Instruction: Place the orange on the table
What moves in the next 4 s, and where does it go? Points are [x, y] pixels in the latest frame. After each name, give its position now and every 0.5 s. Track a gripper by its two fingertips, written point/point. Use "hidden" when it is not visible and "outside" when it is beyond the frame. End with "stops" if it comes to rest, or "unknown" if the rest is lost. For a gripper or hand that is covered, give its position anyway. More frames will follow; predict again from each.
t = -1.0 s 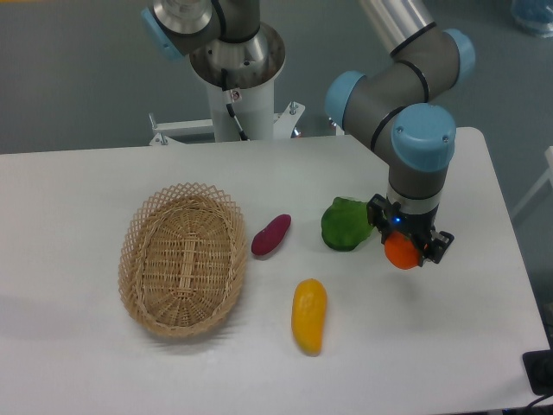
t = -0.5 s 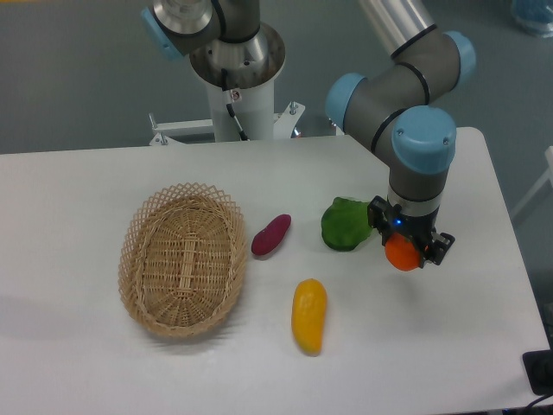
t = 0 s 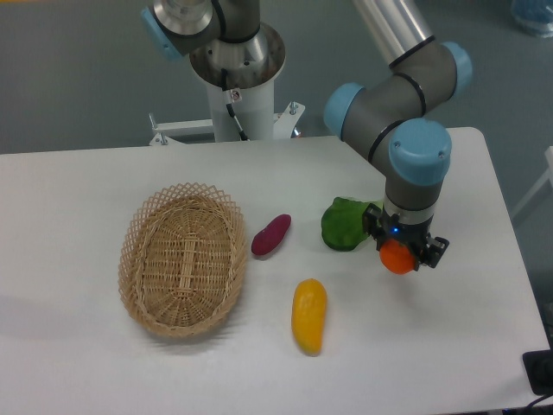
orange: [398, 255] [386, 262] [379, 269] [377, 278] stops
gripper: [411, 262]/[388, 251] [397, 270]/[375, 259] [388, 280]/[364, 269] [399, 283]/[356, 264] [419, 283]/[373, 264] [442, 264]/[395, 241] [448, 260]/[401, 238] stops

